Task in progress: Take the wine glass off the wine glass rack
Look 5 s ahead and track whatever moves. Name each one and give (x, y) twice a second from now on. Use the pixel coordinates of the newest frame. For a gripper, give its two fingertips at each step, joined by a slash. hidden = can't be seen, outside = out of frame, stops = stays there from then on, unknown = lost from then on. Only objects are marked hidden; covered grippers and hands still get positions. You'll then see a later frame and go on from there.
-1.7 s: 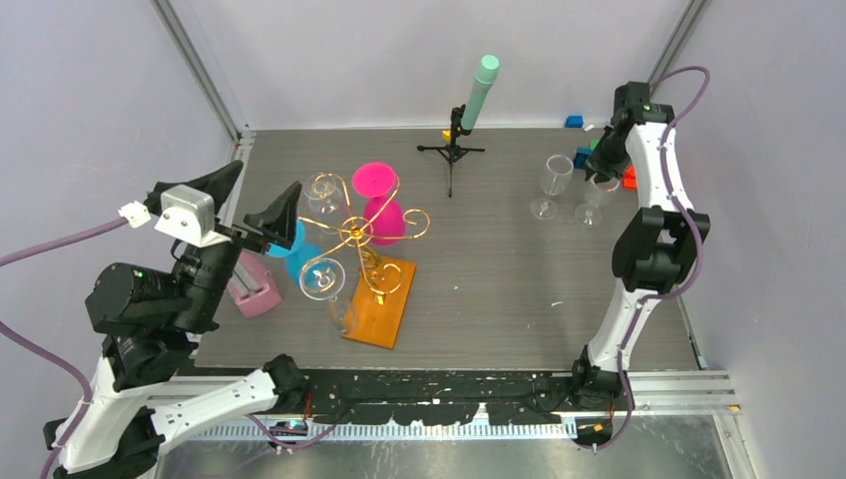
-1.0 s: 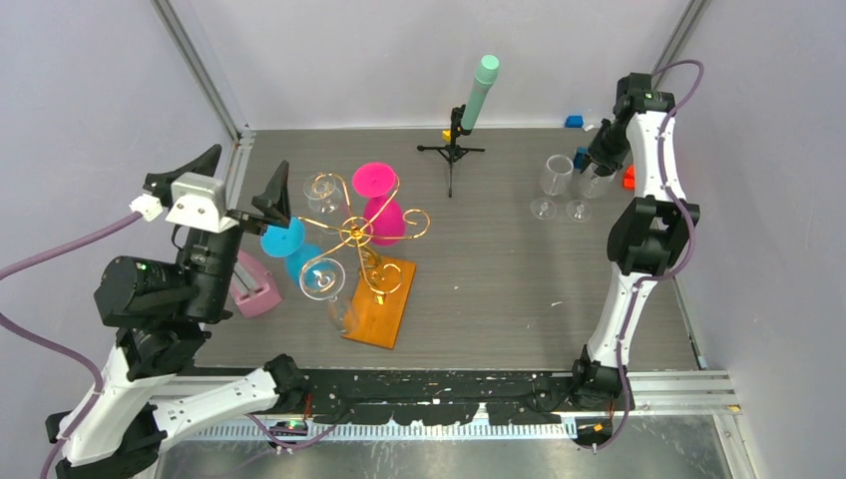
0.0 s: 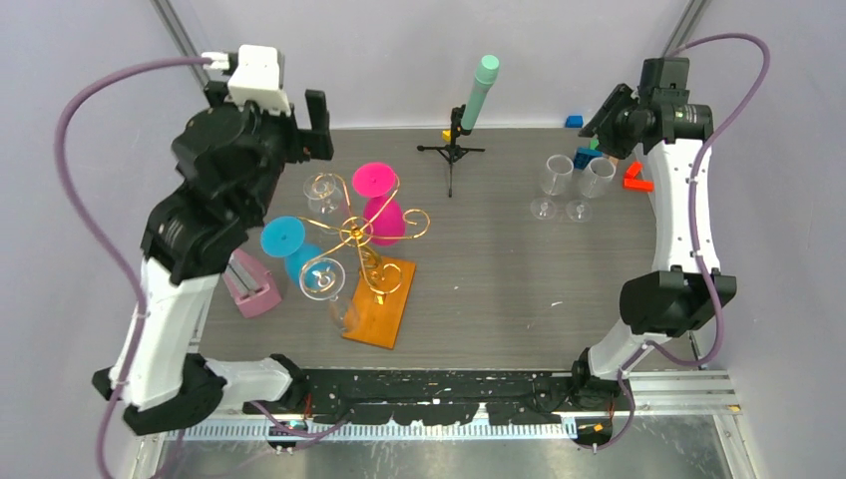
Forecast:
robot's left gripper: (267, 106)/(326, 111) (268, 146)/(301, 129) (297, 172)/(312, 153) (309, 183)/(315, 172) (317, 182)/(319, 177) (316, 180)/(318, 176) (305, 183)/(314, 171) (307, 188)/(313, 181) (305, 182)/(305, 181) (306, 175)/(307, 174) (313, 166)/(313, 165)
robot's right gripper: (583, 134)/(599, 146) (559, 166)/(574, 179) (549, 183)/(563, 196) (548, 188)/(562, 201) stops

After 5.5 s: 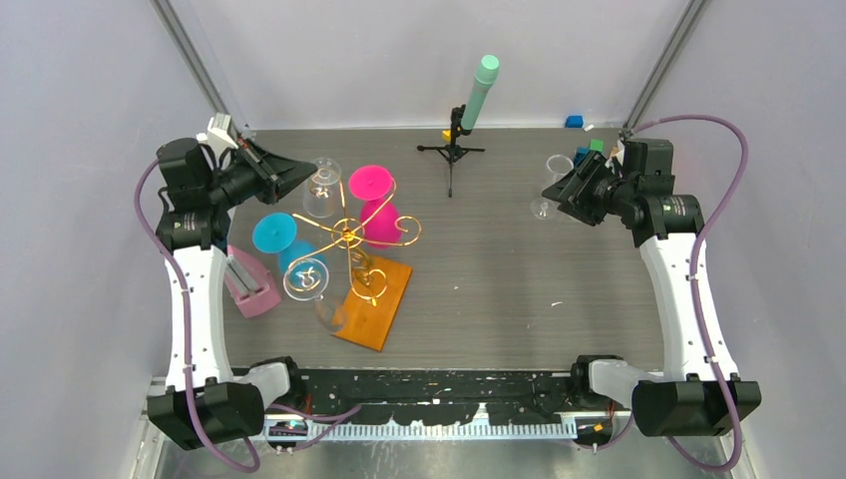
clear wine glass: (322, 189) (322, 194) (324, 199) (321, 204) (316, 208) (310, 212) (296, 198) (294, 165) (347, 123) (417, 96) (449, 83)
robot's left gripper: (314, 168)/(314, 167) (314, 170)/(314, 170) (319, 178)/(319, 177) (314, 186)/(315, 186) (309, 189)/(310, 188) (305, 193)/(305, 192) (292, 185)/(292, 184) (288, 152)/(288, 152) (342, 98)/(342, 97) (400, 72)/(400, 71) (415, 57)/(415, 56)
robot's right gripper: (547, 193)/(561, 205) (546, 193)/(560, 205) (546, 193)/(560, 205) (546, 194)/(560, 205) (546, 193)/(561, 205) (546, 194)/(560, 206) (545, 194)/(559, 206) (545, 194)/(559, 207) (541, 187)/(563, 206) (508, 157)/(515, 177) (481, 110)/(473, 128)

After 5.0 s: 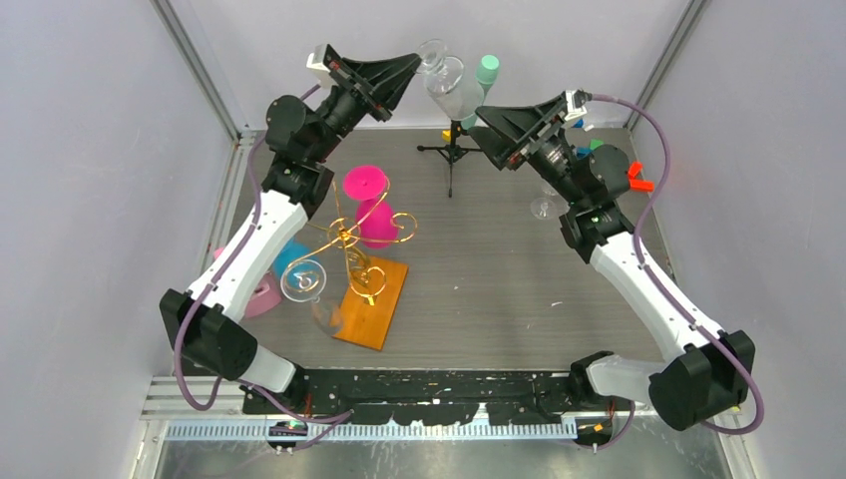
clear wine glass: (451, 82) (443, 72) (440, 70) (435, 70) (436, 80) (479, 118) (500, 174) (512, 214) (514, 205) stops
robot's left gripper: (416, 57)/(415, 55) (406, 51)/(405, 50) (403, 49)/(402, 48) (390, 52)/(389, 50) (389, 72)/(363, 43) (369, 107)/(371, 85) (334, 123)/(369, 123) (309, 140)/(351, 143) (297, 137)/(343, 142) (314, 135)/(360, 139) (320, 136)/(361, 134)
robot's right gripper: (480, 109)/(472, 126) (486, 85)/(471, 97) (483, 77)/(463, 85) (462, 77)/(451, 79) (449, 81)/(448, 81) (483, 106)/(484, 106) (509, 208)/(511, 209) (500, 211)/(502, 211) (504, 201)/(506, 201) (499, 187)/(509, 188) (498, 170)/(514, 174)

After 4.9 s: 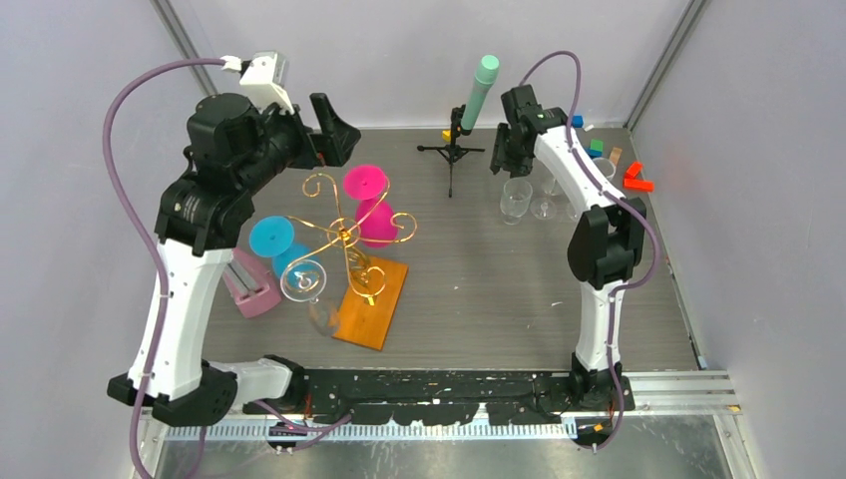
pink wine glass: (373, 206) (373, 206) (373, 206) (374, 206) (381, 203) (369, 221) (364, 228) (364, 228) (364, 228) (362, 225) (359, 221)
robot's left gripper: (313, 131)/(357, 131) (329, 149)/(356, 141) (336, 179)/(354, 170) (348, 182)/(359, 174) (359, 170)/(362, 167) (362, 173)/(366, 168) (345, 172)/(357, 163) (335, 190)/(348, 185) (329, 198)/(343, 194) (331, 207)/(344, 203) (338, 209)/(344, 207)
robot's right gripper: (496, 172)/(511, 175) (511, 172)/(527, 179) (514, 191)/(529, 198) (521, 199)/(536, 206) (531, 205)/(547, 212) (534, 209)/(550, 216) (530, 212)/(546, 219) (501, 206)/(514, 213) (406, 170)/(418, 176) (367, 185)/(383, 188) (365, 185)/(380, 189)

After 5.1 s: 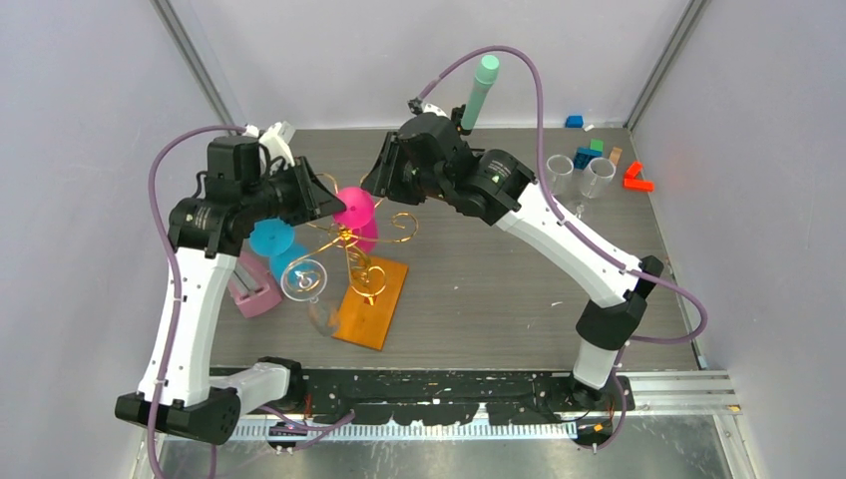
pink wine glass: (358, 220) (334, 207) (339, 175) (374, 130) (400, 116) (423, 112) (439, 110) (445, 117) (462, 126) (501, 144) (489, 184)
robot's left gripper: (338, 208)/(343, 206) (337, 194)/(338, 193) (339, 163)/(339, 162) (362, 121)/(362, 121) (381, 94)/(381, 93) (387, 91)/(386, 90) (373, 80)/(371, 79) (376, 90)/(375, 88) (396, 111)/(373, 83) (390, 120)/(376, 94) (357, 127)/(366, 110)
robot's right gripper: (364, 185)/(380, 189) (366, 183)/(382, 187) (385, 169)/(401, 172) (416, 174)/(440, 178) (482, 147)/(502, 163) (469, 134)/(472, 146) (473, 130)/(471, 130) (469, 130)/(468, 130) (483, 131)/(483, 131) (500, 148)/(500, 148) (477, 202)/(477, 202)

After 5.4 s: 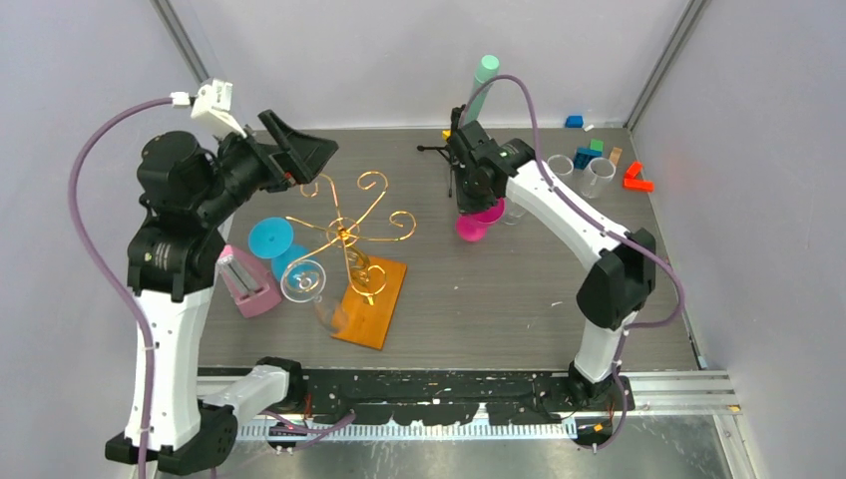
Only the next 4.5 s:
blue wine glass: (283, 251) (283, 251) (283, 251) (283, 251) (283, 251) (283, 251) (288, 249) (289, 248) (284, 250) (297, 239)
robot's left gripper: (300, 150)/(334, 142) (265, 156)/(309, 145) (242, 178)/(289, 161) (215, 223)/(263, 201) (234, 264)/(268, 241) (246, 253)/(279, 228) (245, 252)/(263, 236) (245, 244)/(247, 241) (234, 250)/(245, 236) (252, 255)/(260, 236)
robot's right gripper: (468, 212)/(468, 212) (457, 204)/(462, 203) (446, 185)/(467, 182) (443, 174)/(471, 171) (440, 185)/(468, 184) (439, 190)/(466, 190) (440, 195)/(466, 195) stops

